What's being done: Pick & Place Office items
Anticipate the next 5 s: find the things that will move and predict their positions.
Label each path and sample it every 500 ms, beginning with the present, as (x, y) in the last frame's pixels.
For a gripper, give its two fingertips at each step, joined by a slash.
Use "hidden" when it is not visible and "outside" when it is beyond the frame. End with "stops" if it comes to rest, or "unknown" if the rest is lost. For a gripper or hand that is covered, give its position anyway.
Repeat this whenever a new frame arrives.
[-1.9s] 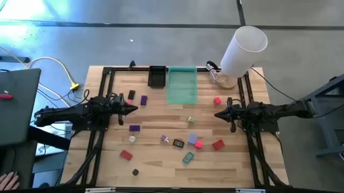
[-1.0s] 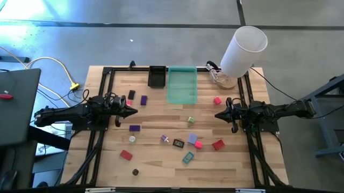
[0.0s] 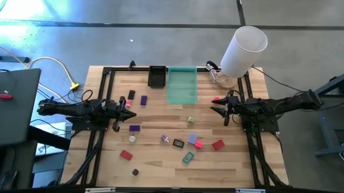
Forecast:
pink cube: (217, 101) (217, 101) hidden hidden (217, 101) (218, 101) (216, 108) hidden hidden hidden hidden
robot's right gripper: (210, 107)/(211, 102) (209, 103)/(215, 97) (215, 98)/(223, 95) (213, 99)/(220, 95) (214, 102)/(221, 97) (214, 102)/(219, 99) (211, 107)/(213, 104) (200, 100)/(203, 96) (189, 85)/(191, 81) (188, 85)/(190, 82) (182, 79)/(184, 76)

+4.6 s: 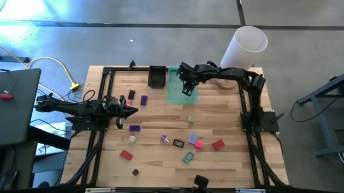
robot's left gripper: (138, 111)/(138, 111) (138, 113)/(138, 113) (138, 115)/(138, 115) (138, 113)/(138, 113) (138, 114)/(138, 115) (138, 115)/(138, 115) (139, 115)/(138, 115) (139, 116)/(139, 116) stops
robot's right gripper: (188, 86)/(190, 82) (181, 80)/(183, 76) (181, 84)/(185, 79) (185, 78)/(188, 71) (190, 95)/(193, 87) (198, 123)/(200, 114) (195, 144)/(194, 134) (180, 144)/(181, 135) (173, 138)/(174, 130) (174, 143)/(176, 136) (177, 144)/(178, 138)

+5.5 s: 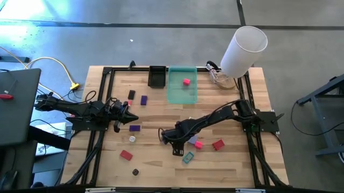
robot's right gripper: (176, 145)/(177, 139) (176, 147)/(177, 141) (177, 144)/(178, 137) (177, 136)/(179, 131) (176, 130)/(177, 126) (177, 131)/(178, 127) (177, 133)/(179, 129) (178, 132)/(178, 128) (180, 130)/(181, 125) (178, 130)/(179, 125) (177, 128)/(178, 124)

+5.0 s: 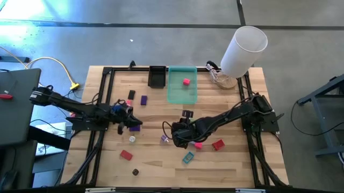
black rectangular block: hidden hidden hidden hidden hidden hidden hidden (152, 143) (151, 136) (150, 123) (149, 115)
robot's left gripper: (143, 124)/(143, 124) (145, 121)/(145, 124) (147, 123)/(146, 130) (152, 132)/(152, 138) (154, 134)/(155, 139) (150, 134)/(150, 142) (155, 136)/(157, 140) (158, 127)/(161, 132) (154, 127)/(158, 133) (150, 123)/(155, 129) (151, 125)/(155, 131)
robot's right gripper: (177, 128)/(178, 124) (176, 128)/(177, 124) (170, 131)/(170, 127) (166, 141)/(165, 136) (164, 143)/(163, 138) (161, 152)/(160, 146) (159, 152)/(158, 146) (152, 152)/(151, 146) (150, 138)/(151, 132) (148, 125)/(150, 119) (147, 118)/(149, 112)

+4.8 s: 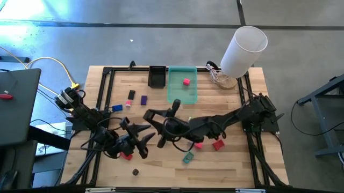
black rectangular block: (149, 115) (149, 115) (149, 116) (149, 115) (149, 115) (150, 114) (146, 100) (146, 78) (148, 76) (151, 76) (154, 78)
robot's left gripper: (151, 127)/(155, 134) (150, 123)/(154, 130) (151, 115)/(156, 122) (153, 110)/(158, 117) (154, 109)/(156, 113) (154, 109)/(156, 111) (146, 99)/(148, 101) (146, 70)/(149, 72) (155, 72)/(157, 74) (153, 70)/(154, 71) (155, 73)/(157, 73)
robot's right gripper: (147, 118)/(149, 112) (147, 119)/(149, 113) (147, 119)/(149, 113) (147, 119)/(149, 113) (147, 119)/(149, 113) (148, 120)/(148, 120) (164, 116)/(164, 115) (173, 120)/(173, 120) (179, 118)/(179, 118) stops

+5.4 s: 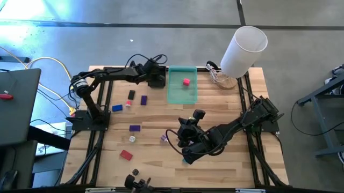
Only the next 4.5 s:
robot's left gripper: (155, 74)/(157, 75) (154, 75)/(155, 75) (154, 76)/(156, 76) (156, 77)/(158, 78) (157, 75)/(159, 77) (158, 76)/(160, 77) (158, 76)/(160, 77) (156, 74)/(160, 77) (159, 70)/(163, 74) (149, 89)/(152, 96)
robot's right gripper: (180, 118)/(180, 118) (180, 118)/(180, 118) (180, 119)/(180, 119) (180, 119)/(180, 119) (180, 119)/(180, 119) (180, 119)/(180, 119) (180, 119)/(180, 119) (180, 119)/(180, 119) (181, 121)/(181, 121) (187, 132)/(187, 132)

